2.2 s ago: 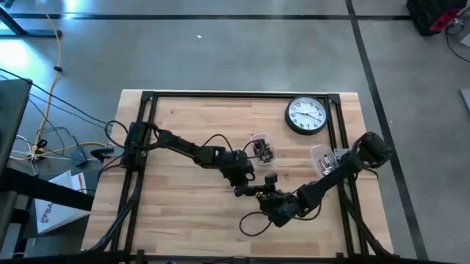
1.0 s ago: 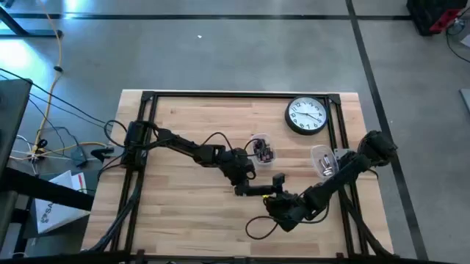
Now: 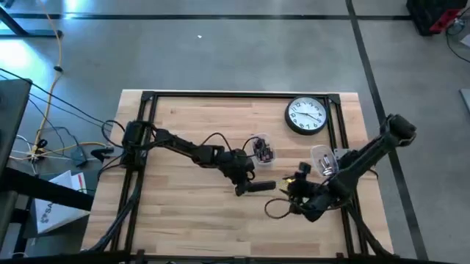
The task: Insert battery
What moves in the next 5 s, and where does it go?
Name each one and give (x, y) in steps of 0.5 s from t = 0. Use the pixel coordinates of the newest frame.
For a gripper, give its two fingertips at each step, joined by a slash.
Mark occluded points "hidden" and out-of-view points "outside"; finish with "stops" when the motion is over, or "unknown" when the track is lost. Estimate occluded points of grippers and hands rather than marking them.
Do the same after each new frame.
black remote control: (259, 187) (259, 182) (252, 185) (246, 184) (242, 180) (235, 177) (225, 179) (218, 186) (211, 189) (219, 191) (218, 191)
black battery cover: hidden hidden hidden (253, 191) (253, 191) (253, 191) (248, 192) (240, 195) (234, 198) stops
left gripper: (251, 191)/(250, 185) (252, 186)/(250, 180) (247, 189)/(246, 182) (243, 188)/(243, 181) (239, 185)/(238, 177) (231, 182)/(228, 175) (221, 184)/(218, 179) (214, 191)/(211, 185) (208, 194)/(204, 188) (216, 196)/(213, 190) (216, 195)/(213, 189)
right gripper: (279, 189)/(283, 179) (281, 183)/(285, 180) (275, 183)/(279, 181) (270, 185)/(275, 183) (267, 186)/(271, 184) (263, 187)/(266, 185) (254, 192)/(257, 188) (246, 205)/(249, 197) (242, 221)/(245, 208) (230, 210)/(232, 199) (222, 195)/(224, 189)

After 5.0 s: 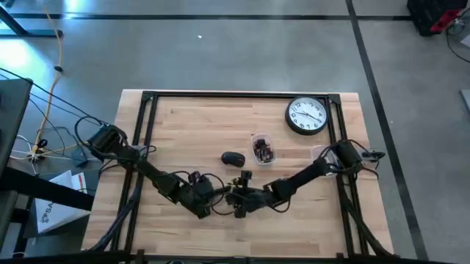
clear tub of silver batteries: (325, 161) (325, 161) (325, 161) (325, 161) (325, 161) (324, 161) (323, 162) (319, 164) (301, 166) (290, 166) (281, 165)
left gripper: (216, 195)/(213, 189) (214, 193)/(211, 187) (212, 191)/(209, 184) (210, 189)/(208, 183) (212, 187)/(208, 179) (221, 173)/(217, 162) stops
right gripper: (222, 195)/(224, 189) (227, 195)/(230, 187) (232, 195)/(235, 184) (240, 192)/(244, 181) (263, 182)/(270, 169) (294, 169)/(303, 155) (303, 170)/(308, 154) (307, 170)/(308, 154) (292, 169)/(294, 156) (282, 169)/(283, 156) (274, 169)/(275, 157)

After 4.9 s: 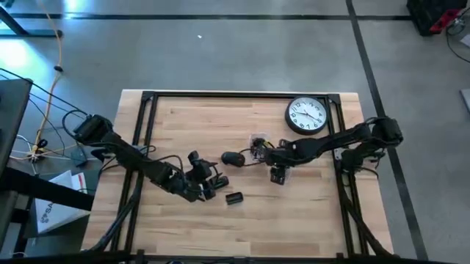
left gripper: (222, 173)/(218, 163) (222, 173)/(218, 163) (223, 171)/(219, 160) (223, 166)/(219, 154) (223, 162)/(220, 149) (223, 162)/(220, 149) (210, 178)/(206, 164) (206, 191)/(201, 178) (215, 196)/(208, 185) (205, 198)/(201, 191) (217, 195)/(212, 185)
right gripper: (273, 168)/(275, 157) (278, 172)/(276, 160) (279, 173)/(275, 160) (279, 172)/(274, 160) (278, 170)/(273, 159) (277, 171)/(272, 159) (277, 172)/(272, 160) (270, 179)/(267, 167) (259, 189)/(258, 179) (245, 197)/(245, 188) (237, 196)/(238, 189)

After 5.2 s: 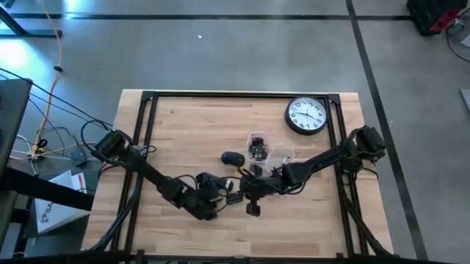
left gripper: (222, 194)/(216, 183) (212, 187)/(207, 179) (202, 180)/(198, 174) (206, 181)/(204, 175) (208, 182)/(206, 174) (208, 182)/(206, 174) (208, 182)/(206, 174) (208, 181)/(206, 173) (206, 178)/(203, 169) (205, 175)/(201, 165) (207, 171)/(205, 161)
right gripper: (234, 196)/(235, 189) (224, 190)/(226, 184) (215, 184)/(217, 180) (216, 184)/(218, 180) (217, 184)/(219, 180) (216, 184)/(219, 180) (216, 183)/(218, 179) (217, 183)/(219, 179) (219, 182)/(221, 177) (229, 178)/(231, 173) (263, 171)/(266, 166)

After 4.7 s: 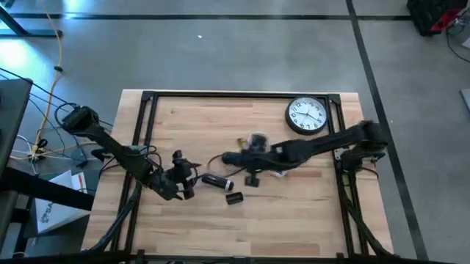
left gripper: (205, 175)/(202, 165) (209, 169)/(206, 158) (209, 169)/(206, 158) (210, 166)/(207, 154) (212, 163)/(210, 151) (215, 153)/(212, 142) (217, 147)/(214, 137) stops
right gripper: (245, 172)/(247, 166) (275, 171)/(278, 166) (275, 168)/(278, 164) (276, 166)/(280, 162) (277, 166)/(281, 161) (277, 166)/(282, 160) (278, 166)/(282, 159) (281, 164)/(281, 157) (282, 164)/(278, 156) stops

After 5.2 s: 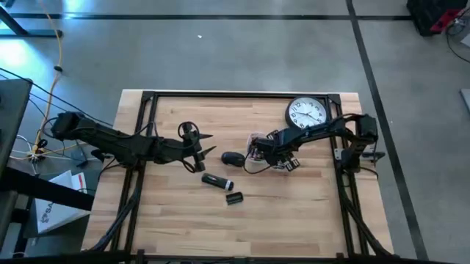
left gripper: (217, 146)/(214, 136) (217, 146)/(214, 136) (214, 153)/(212, 142) (210, 174)/(208, 162) (213, 197)/(210, 184) (221, 206)/(220, 194) (221, 200)/(221, 194) (220, 195)/(220, 188) (220, 193)/(220, 186) (223, 195)/(223, 189) (223, 196)/(223, 189)
right gripper: (279, 165)/(274, 157) (276, 166)/(272, 159) (267, 167)/(266, 161) (249, 176)/(248, 171) (224, 193)/(224, 189) (221, 200)/(221, 196) (220, 199)/(220, 195) (218, 195)/(218, 190) stops

